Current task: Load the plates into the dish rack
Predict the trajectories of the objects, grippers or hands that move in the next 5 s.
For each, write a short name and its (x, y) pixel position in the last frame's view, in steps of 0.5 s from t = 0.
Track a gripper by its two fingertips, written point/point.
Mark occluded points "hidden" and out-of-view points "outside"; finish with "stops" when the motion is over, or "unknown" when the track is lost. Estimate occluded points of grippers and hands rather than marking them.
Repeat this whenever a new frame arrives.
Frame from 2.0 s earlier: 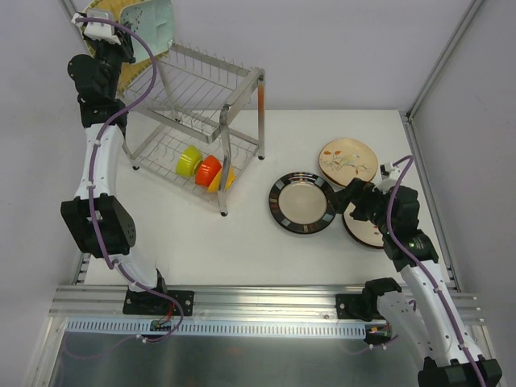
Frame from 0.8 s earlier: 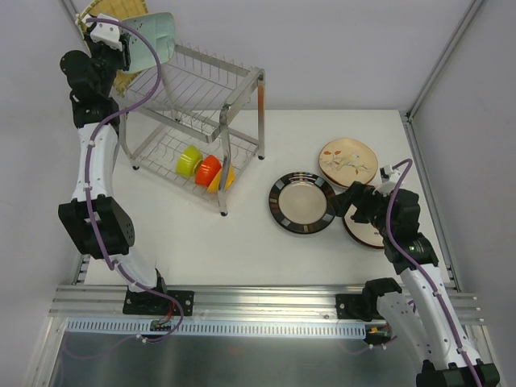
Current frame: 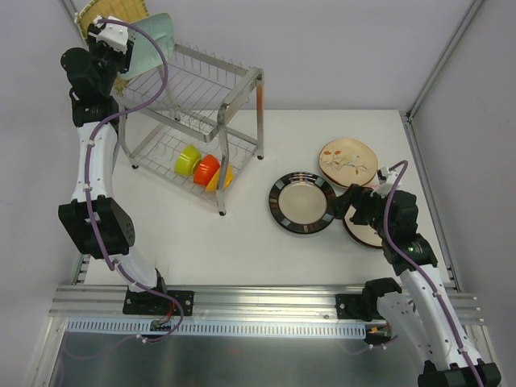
robot's left gripper: (108, 31)/(124, 38) (105, 33)/(124, 41) (100, 39)/(125, 48) (93, 42)/(125, 52) (91, 42)/(126, 51) (91, 41)/(129, 51) (86, 31)/(125, 48) (86, 30)/(125, 47) (88, 28)/(128, 44) (83, 24)/(124, 38) (76, 26)/(120, 36)

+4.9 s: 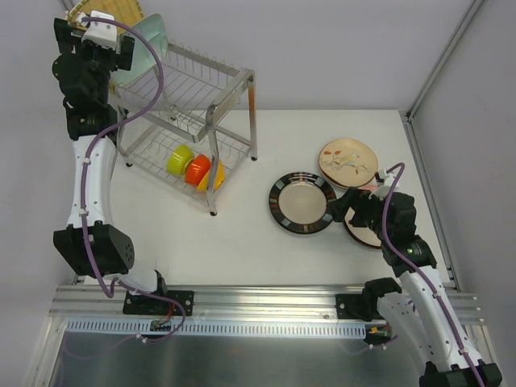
robot's left gripper: (77, 22)/(121, 33) (70, 45)/(112, 48) (81, 52)/(113, 52) (83, 44)/(112, 42) (88, 49)/(112, 47) (93, 56)/(115, 53) (99, 57)/(109, 56) (106, 59)/(109, 58) (106, 60)/(108, 59) stops

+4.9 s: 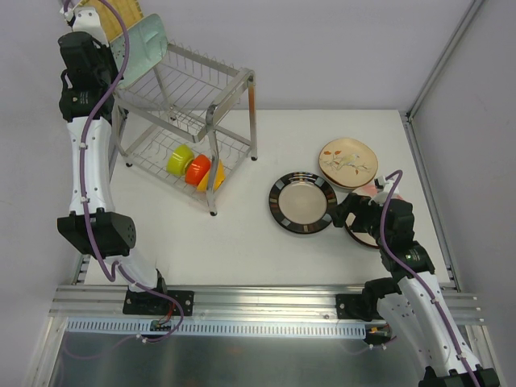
robot's left gripper: (105, 61)/(107, 61) (101, 66)/(103, 66) (100, 69)/(103, 68) (90, 73)/(114, 69) (80, 76)/(117, 67) (105, 139)/(140, 132) (147, 201)/(176, 197) (155, 210)/(182, 206) stops
robot's right gripper: (330, 209)/(353, 211) (330, 209)/(353, 211) (330, 209)/(353, 211) (330, 209)/(353, 211) (330, 209)/(354, 211) (335, 206)/(360, 213) (331, 207)/(354, 217) (332, 208)/(346, 213) (331, 189)/(342, 191) (322, 191)/(331, 191) (320, 195)/(321, 195)

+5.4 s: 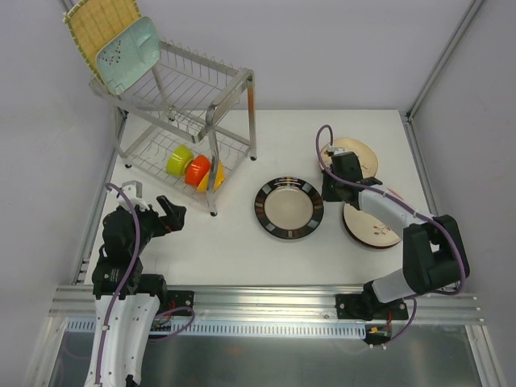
robot's left gripper: (158, 212)/(184, 207) (158, 212)/(184, 207) (158, 212)/(184, 207) (158, 212)/(184, 207) (158, 212)/(184, 207) (158, 212)/(184, 207) (158, 211)/(184, 207) (158, 211)/(184, 207) (163, 212)/(188, 208) (186, 220)/(207, 216) (208, 230)/(229, 227)
robot's right gripper: (323, 195)/(323, 195) (317, 194)/(330, 194) (309, 204)/(325, 202) (317, 201)/(326, 199) (319, 199)/(328, 197) (332, 197)/(336, 196) (320, 199)/(337, 196) (313, 202)/(328, 199) (321, 196)/(323, 195) (323, 198)/(323, 198) (317, 204)/(327, 203)

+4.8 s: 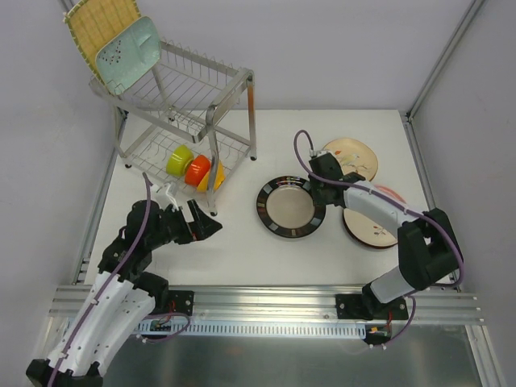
plate with dark striped rim: (291, 206) (291, 206) (290, 206) (287, 206) (282, 207) (277, 208) (272, 209) (270, 209) (268, 210) stops
plate with grey rim: hidden hidden hidden (290, 207) (288, 208) (285, 209) (281, 210) stops
robot's left gripper: (201, 228)/(221, 224) (206, 233)/(229, 228) (206, 233)/(228, 227) (206, 233)/(228, 227) (206, 234)/(229, 227) (211, 236)/(234, 228) (224, 233)/(247, 223) (231, 225)/(251, 215) (237, 220)/(252, 212) (241, 218)/(246, 216) (243, 218)/(245, 216)
robot's right gripper: (318, 200)/(324, 199) (318, 205)/(328, 206) (315, 205)/(325, 205) (312, 202)/(321, 203) (306, 203)/(313, 204) (302, 202)/(309, 202) (302, 203)/(304, 204) (299, 205)/(300, 205) (298, 205)/(299, 205) (298, 205)/(299, 205) (294, 209)/(301, 210)

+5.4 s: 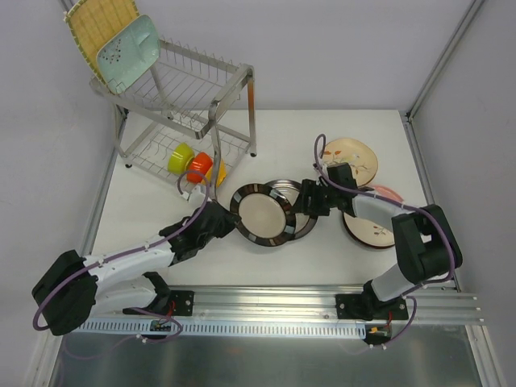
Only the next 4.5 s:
plate with dark striped rim: (263, 214) (256, 216) (259, 214) (273, 203) (289, 158) (298, 109) (271, 54) (205, 22) (154, 20) (139, 27)
robot's left gripper: (239, 217)/(240, 217) (231, 216)/(232, 216) (231, 212)/(232, 212) (245, 198)/(246, 198) (258, 150)/(259, 151) (270, 98)/(271, 100) (239, 37)/(240, 38) (173, 12)/(175, 13) (123, 8)/(125, 9) (111, 17)/(113, 17)
robot's right gripper: (291, 210)/(305, 212) (293, 205)/(310, 207) (298, 195)/(317, 195) (312, 198)/(332, 196) (340, 196)/(366, 191) (348, 199)/(375, 195) (344, 199)/(371, 195) (336, 198)/(362, 194) (326, 197)/(351, 192) (320, 195)/(343, 190)

